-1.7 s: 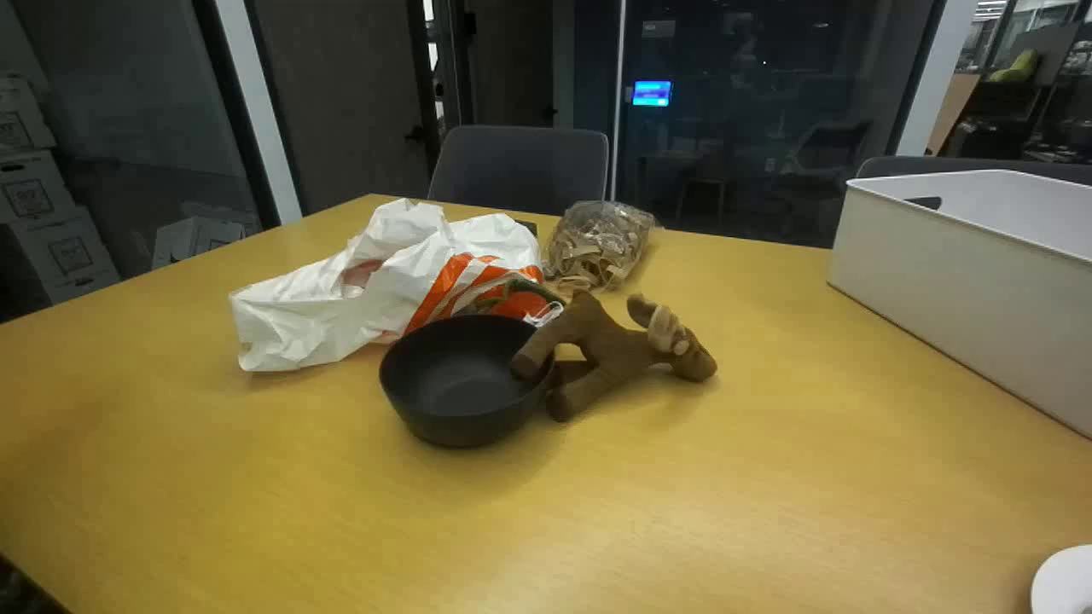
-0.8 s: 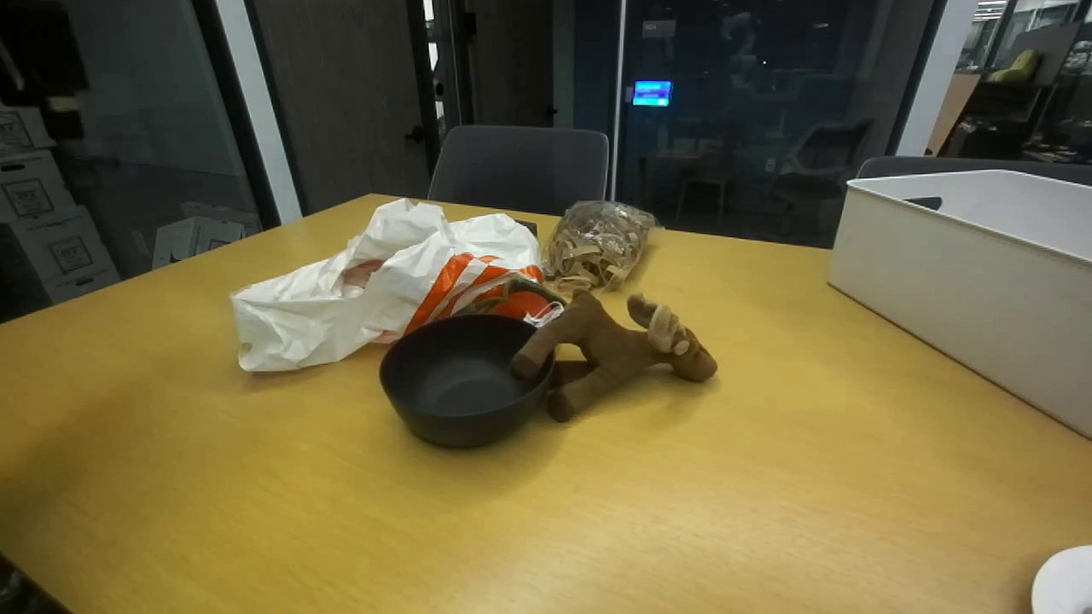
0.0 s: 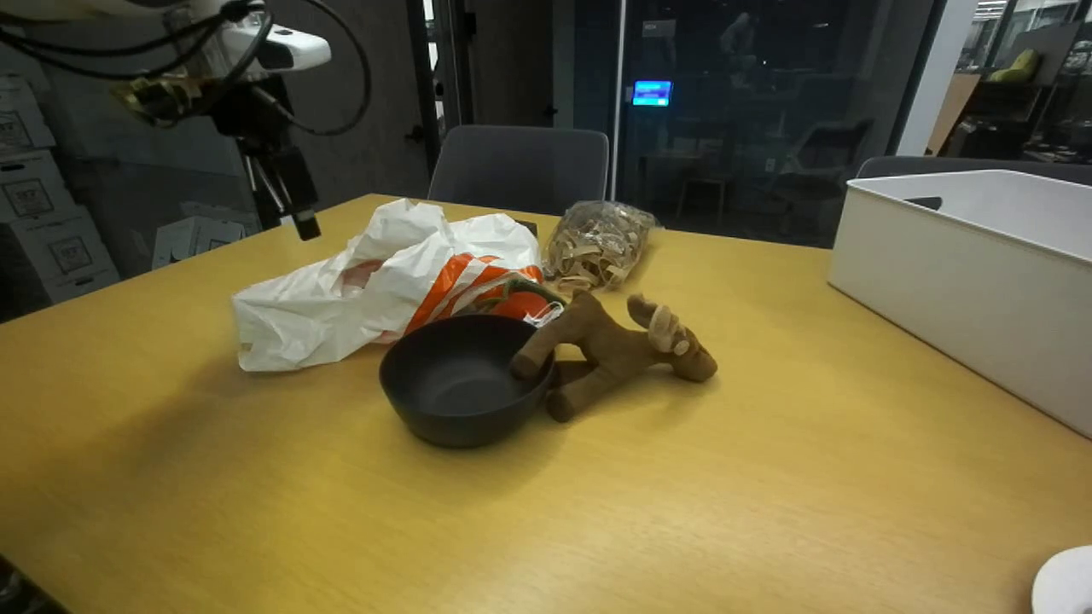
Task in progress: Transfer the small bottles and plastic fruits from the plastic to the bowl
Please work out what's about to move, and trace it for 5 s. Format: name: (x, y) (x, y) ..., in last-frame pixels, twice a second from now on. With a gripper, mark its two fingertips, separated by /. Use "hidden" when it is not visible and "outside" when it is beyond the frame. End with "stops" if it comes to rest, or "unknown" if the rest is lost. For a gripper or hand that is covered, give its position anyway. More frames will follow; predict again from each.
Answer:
yellow Play-Doh tub with orange lid: hidden hidden hidden hidden hidden (373, 270) (277, 203) (278, 176) (339, 245) (408, 324) (451, 355)
gripper: (311, 236)/(285, 216) (371, 264)/(352, 248) (413, 287)/(394, 272) (443, 327)/(423, 308) (450, 314)/(436, 302) (412, 289)/(397, 280) (287, 224)/(268, 213) (296, 172)/(288, 167) (350, 275)/(359, 269) (428, 342)/(441, 329) (411, 314)/(439, 287)

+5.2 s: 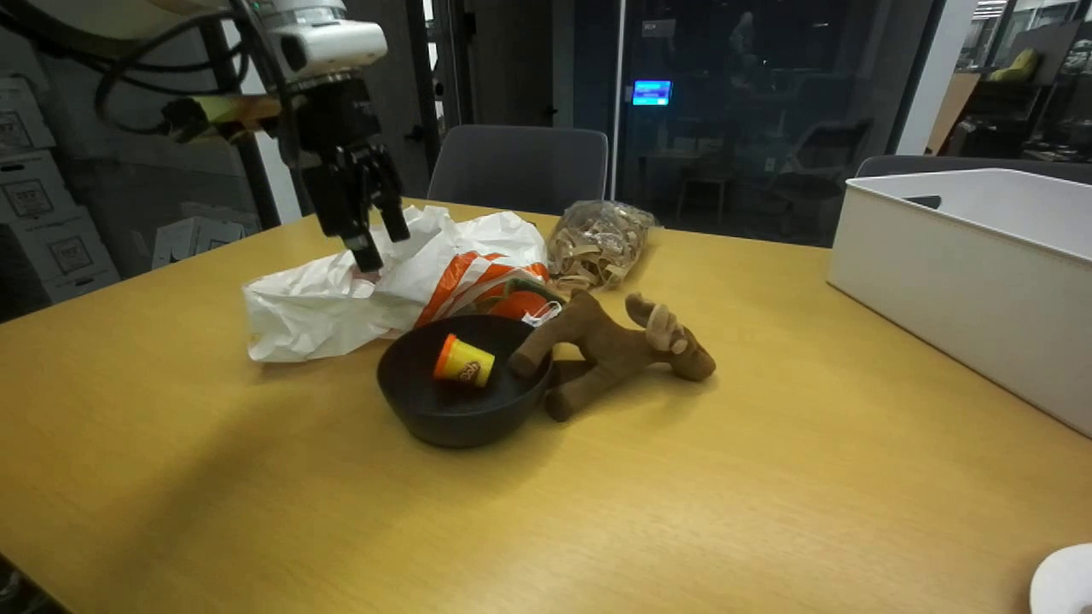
red plastic strawberry: hidden hidden hidden hidden hidden hidden hidden (346, 230) (335, 211) (368, 252) (429, 366)
gripper: (374, 267)/(400, 240) (276, 216)/(283, 190) (310, 233)/(298, 213) (361, 275)/(348, 256) (410, 301)/(397, 282) (426, 324)/(416, 308) (418, 322)/(412, 312) (389, 274)/(382, 264) (325, 207)/(322, 200) (364, 259)/(372, 252) (405, 332)/(420, 319)

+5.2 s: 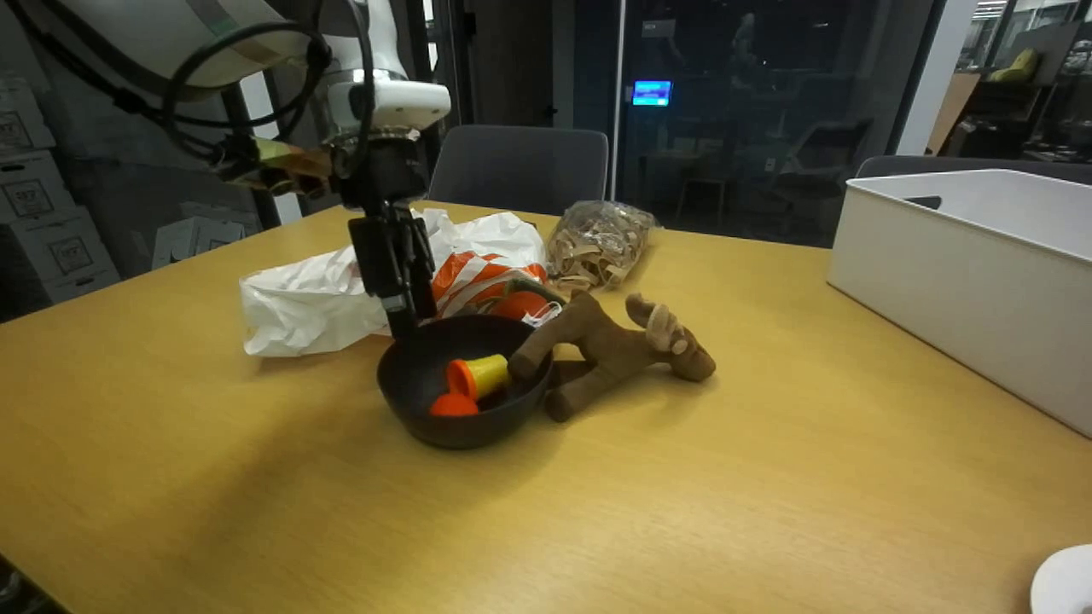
white and red plastic bag: (399, 283) (399, 283) (399, 283) (399, 283) (399, 283) (399, 283) (400, 280) (402, 265) (405, 251) stops
gripper: (409, 335)/(428, 319) (347, 246)/(361, 225) (326, 248)/(326, 229) (370, 267)/(370, 255) (390, 298)/(393, 289) (396, 299)/(403, 288) (443, 304)/(457, 290) (444, 288)/(460, 262) (457, 266)/(469, 235) (450, 263)/(462, 230) (458, 269)/(475, 238)

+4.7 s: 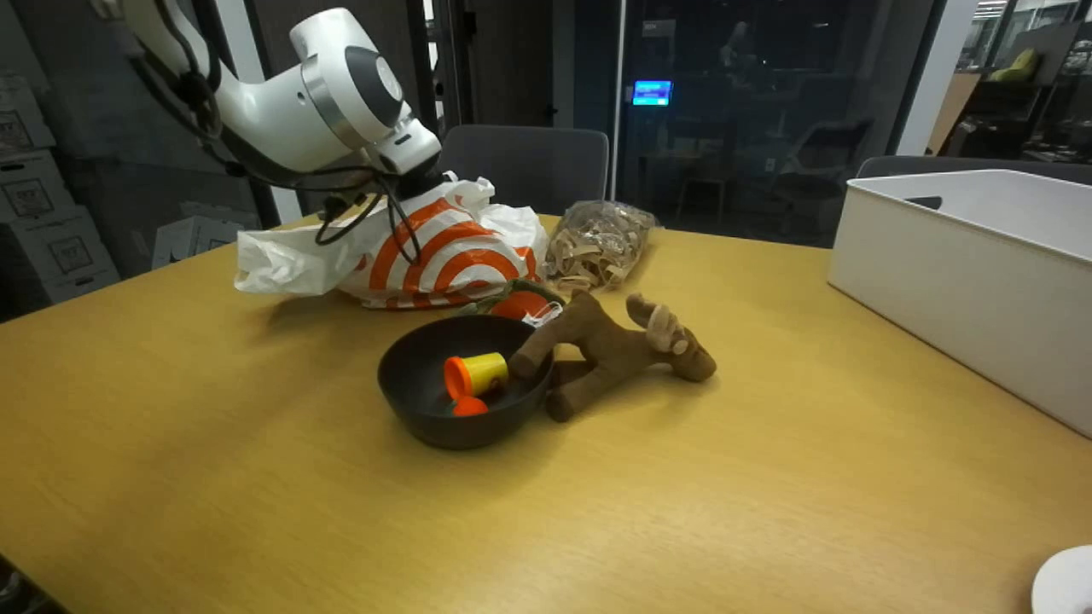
plastic orange: hidden hidden hidden hidden hidden hidden (406, 121) (425, 152) (453, 207) (476, 272) (498, 338)
gripper: (453, 270)/(466, 238) (460, 267)/(478, 237) (465, 283)/(479, 263) (461, 269)/(473, 251) (434, 223)/(440, 203) (435, 229)/(430, 209) (422, 176)/(406, 150) (432, 168)/(412, 143) (456, 253)/(448, 236) (455, 339)/(463, 319) (453, 288)/(468, 267)

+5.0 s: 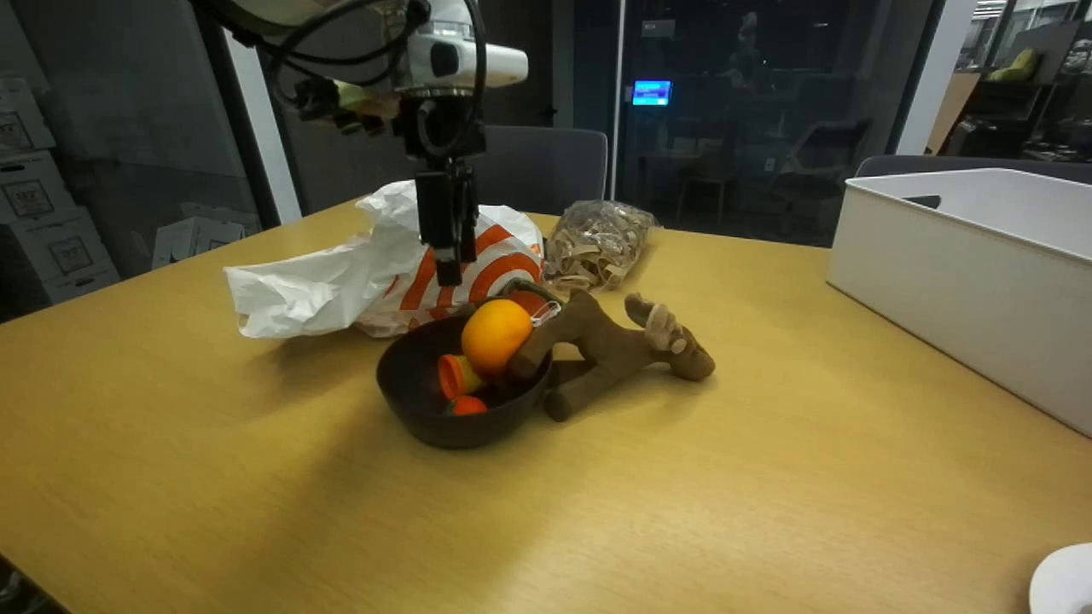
gripper: (453, 288)/(468, 267) (418, 192)/(421, 171) (376, 211)/(367, 188) (419, 260)/(415, 239) (459, 282)/(464, 261) (472, 285)/(479, 264) (476, 284)/(482, 268) (478, 283)/(486, 262) (491, 286)/(497, 268) (480, 278)/(485, 260) (446, 235)/(441, 216)

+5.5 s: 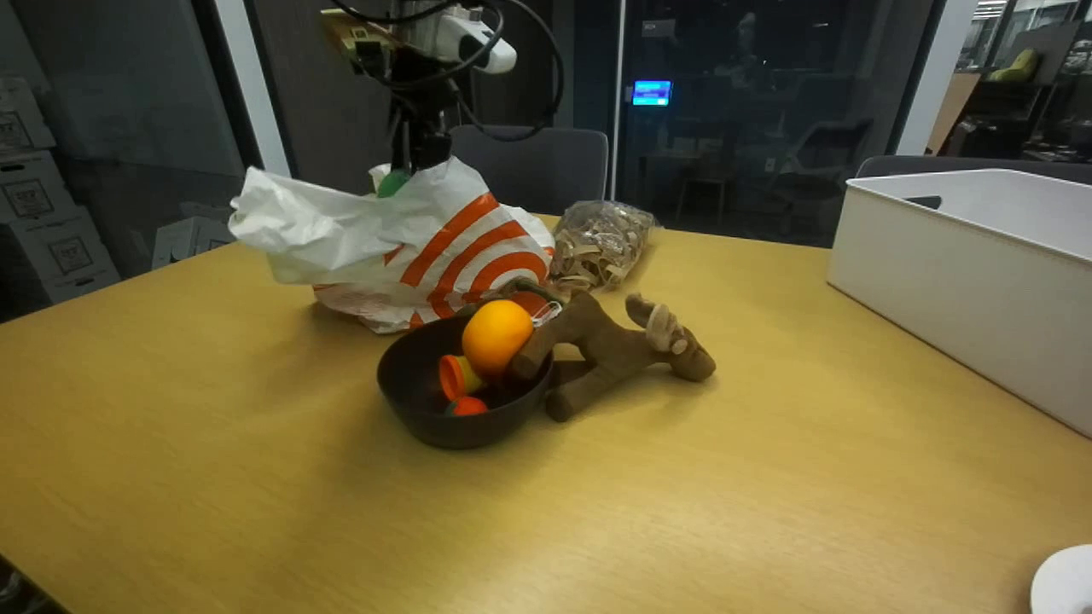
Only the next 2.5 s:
red plastic strawberry: (467, 413) (467, 413) (467, 413) (477, 414) (486, 414) (490, 414)
plastic orange: (498, 338) (498, 338) (498, 338) (508, 347) (514, 355) (512, 362)
green plastic apple: (408, 198) (373, 168) (418, 177) (438, 261) (448, 330) (435, 351)
white and red plastic bag: (403, 244) (408, 260) (406, 266) (403, 270) stops
gripper: (418, 208)/(401, 182) (385, 177)/(356, 143) (430, 188)/(405, 155) (451, 286)/(447, 253) (441, 338)/(455, 310) (450, 327)/(471, 298)

